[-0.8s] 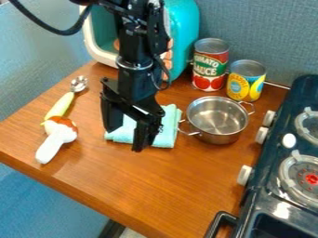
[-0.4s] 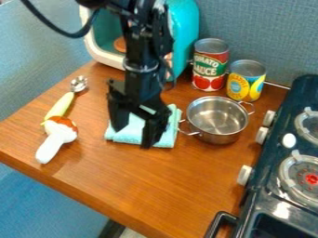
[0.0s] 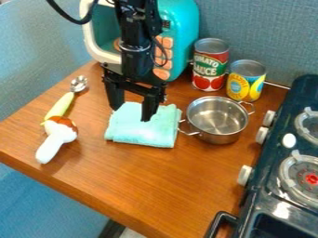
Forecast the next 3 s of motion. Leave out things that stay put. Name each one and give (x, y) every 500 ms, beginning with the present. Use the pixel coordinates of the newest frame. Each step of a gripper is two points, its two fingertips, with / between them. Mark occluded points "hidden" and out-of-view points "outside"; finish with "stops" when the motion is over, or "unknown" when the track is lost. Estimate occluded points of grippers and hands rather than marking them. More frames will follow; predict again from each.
folded mint green cloth: (143, 125) (145, 128) (152, 145) (160, 161) (168, 178) (175, 180) (180, 182)
black robot gripper: (116, 109)/(146, 121) (119, 117)/(150, 126) (126, 135)/(156, 147) (132, 154)/(162, 168) (138, 172)/(168, 188) (132, 150)/(165, 163) (129, 137)/(162, 147)

